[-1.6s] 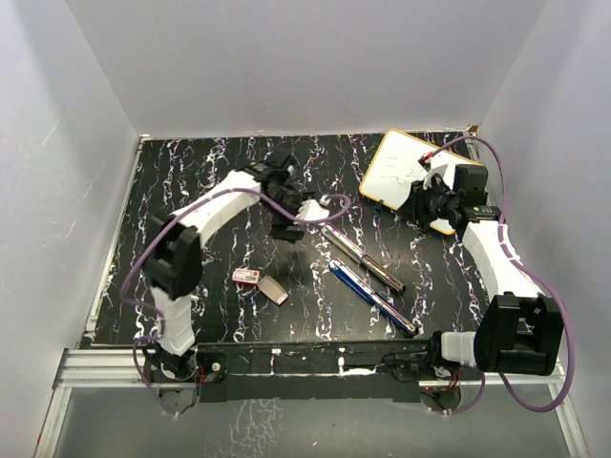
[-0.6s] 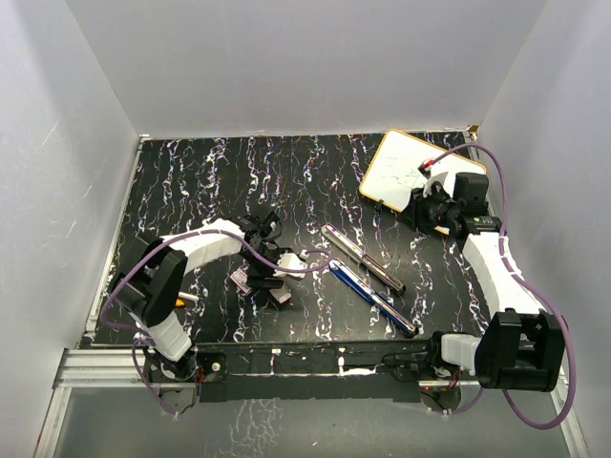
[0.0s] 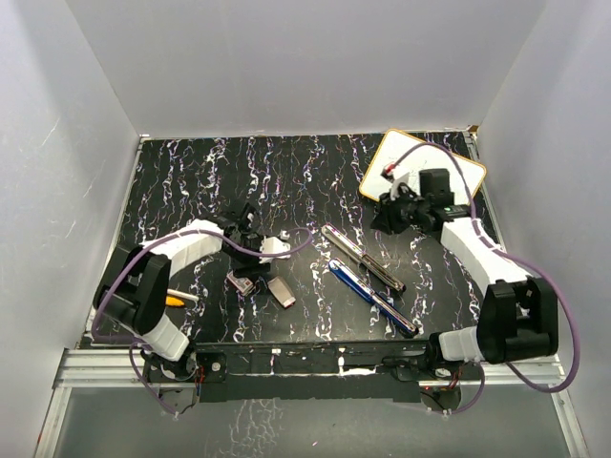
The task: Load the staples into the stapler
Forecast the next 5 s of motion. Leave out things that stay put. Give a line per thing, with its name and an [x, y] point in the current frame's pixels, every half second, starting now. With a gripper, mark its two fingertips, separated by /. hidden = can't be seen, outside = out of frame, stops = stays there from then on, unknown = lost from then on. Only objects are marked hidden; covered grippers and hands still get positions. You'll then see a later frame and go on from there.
robot's left gripper: [254, 262]/[254, 277] [241, 226]/[247, 243] [228, 211]/[241, 228] [227, 211]/[241, 228] [227, 209]/[241, 227] [227, 209]/[241, 227] [227, 209]/[241, 227] [226, 210]/[241, 227] [228, 210]/[242, 227] stops
robot's right gripper: [371, 224]/[375, 221] [336, 217]/[339, 213] [331, 222]/[335, 219] [336, 227]/[340, 224] [335, 226]/[339, 222] [335, 230]/[339, 227] [336, 231]/[340, 227] [333, 232]/[340, 226] [330, 231]/[347, 216] [368, 257]/[386, 240] [377, 275]/[388, 260]

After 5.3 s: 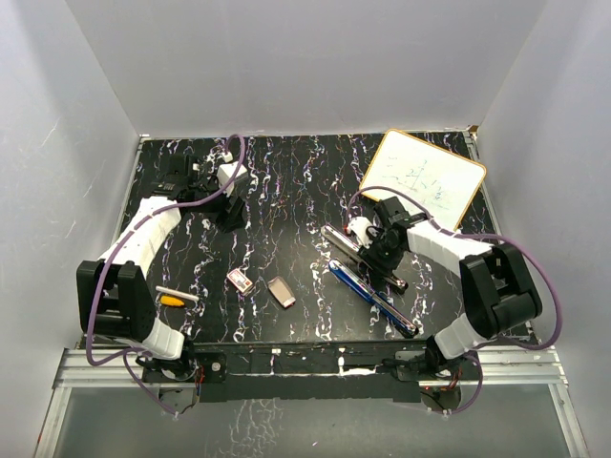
grey and black stapler: [364, 258] [340, 239] [337, 235] [337, 235] [337, 235] [337, 235] [334, 230] [323, 226] [314, 225] [310, 227] [305, 230]
robot's left gripper: [231, 207]/[246, 224] [238, 211]/[250, 229] [277, 211]/[287, 226] [310, 207]/[324, 219] [307, 216]/[321, 228] [306, 217]/[318, 228] [310, 220]/[319, 229] [311, 222]/[320, 230] [312, 223]/[320, 230] [310, 225]/[318, 232] [306, 227]/[314, 234]
robot's right gripper: [378, 274]/[383, 266] [358, 248]/[360, 238] [360, 245]/[364, 221] [376, 251]/[384, 231] [375, 248]/[383, 230] [376, 245]/[380, 236] [373, 231]/[377, 222] [339, 212]/[342, 202] [322, 208]/[325, 200] [314, 207]/[317, 199] [307, 212]/[310, 203]

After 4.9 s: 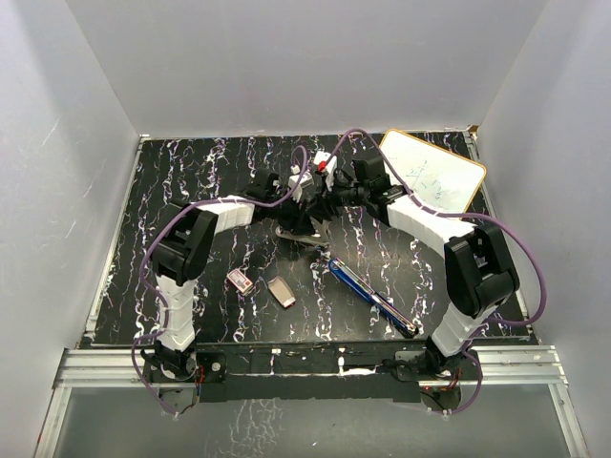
grey and black stapler: [305, 229] [304, 234] [310, 238] [323, 242] [343, 246] [345, 245] stops
blue stapler: [373, 298] [373, 298] [373, 298] [373, 298] [373, 298] [373, 298] [373, 298] [373, 298] [373, 298] [375, 290] [337, 271]
robot's left gripper: [306, 227]/[314, 234] [304, 229]/[312, 236] [299, 230]/[306, 237] [302, 232]/[308, 239] [288, 231]/[295, 238] [272, 223]/[280, 230] [266, 215]/[275, 229] [337, 249]/[330, 272] [355, 267]/[346, 285] [344, 273]/[342, 279] [303, 266]/[303, 271]
robot's right gripper: [307, 212]/[310, 203] [303, 216]/[306, 207] [306, 221]/[309, 212] [307, 227]/[310, 218] [320, 236]/[323, 228] [320, 235]/[324, 226] [320, 224]/[332, 202] [391, 226]/[415, 213] [401, 243]/[427, 232] [404, 245]/[429, 230] [395, 262]/[411, 239]

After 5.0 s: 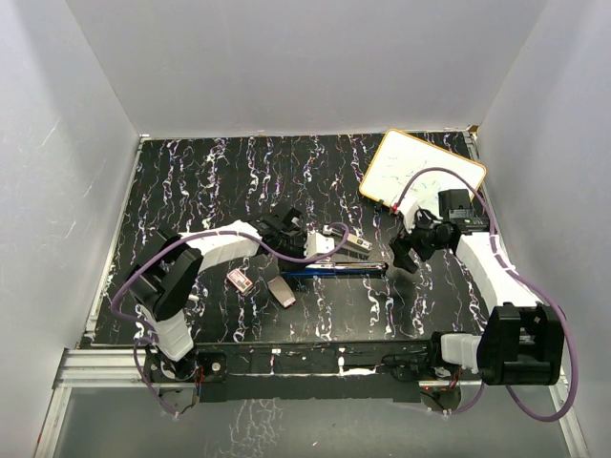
blue stapler: [334, 270] [333, 269] [333, 269] [333, 269] [333, 269] [333, 269] [332, 267] [323, 264] [313, 263] [309, 264] [308, 267]
robot's left gripper: [303, 266]/[303, 271] [301, 259]/[302, 273] [307, 249]/[309, 267] [315, 239]/[320, 255] [318, 246]/[323, 262] [316, 247]/[321, 263] [319, 251]/[322, 264] [319, 252]/[322, 265] [319, 254]/[321, 267] [317, 253]/[318, 267] [313, 255]/[314, 269]
robot's right gripper: [394, 264]/[410, 240] [382, 279]/[392, 253] [375, 274]/[381, 258] [375, 273]/[380, 259] [376, 272]/[380, 259] [377, 272]/[381, 260] [377, 265]/[381, 255] [350, 248]/[352, 237] [324, 248]/[326, 238] [317, 249]/[318, 239] [313, 252]/[314, 242]

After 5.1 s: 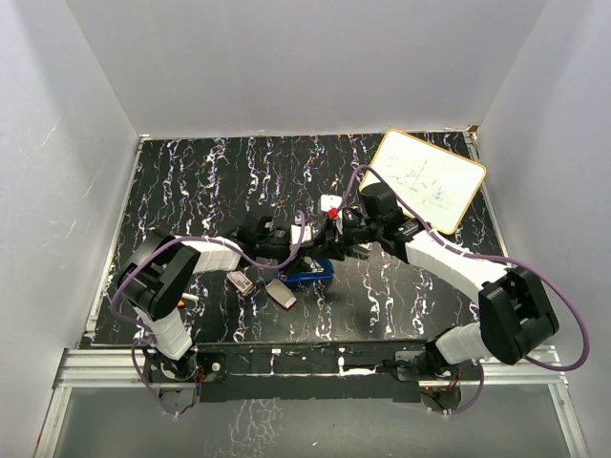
blue stapler: [308, 268] [330, 274] [346, 278] [356, 277] [357, 272] stops
robot's left gripper: [312, 256]/[313, 270] [313, 257]/[314, 271] [303, 248]/[304, 261] [281, 225]/[286, 237] [258, 208]/[267, 221] [227, 191]/[248, 209] [195, 181]/[231, 189] [159, 172]/[201, 177] [150, 179]/[193, 184] [152, 184]/[195, 189] [152, 186]/[194, 190]
robot's right gripper: [313, 253]/[314, 243] [321, 262]/[323, 253] [330, 270]/[333, 261] [331, 270]/[333, 260] [334, 261]/[337, 251] [328, 255]/[341, 227] [358, 198]/[393, 183] [423, 162]/[468, 157] [419, 183]/[463, 172] [417, 188]/[460, 176] [419, 190]/[462, 179]

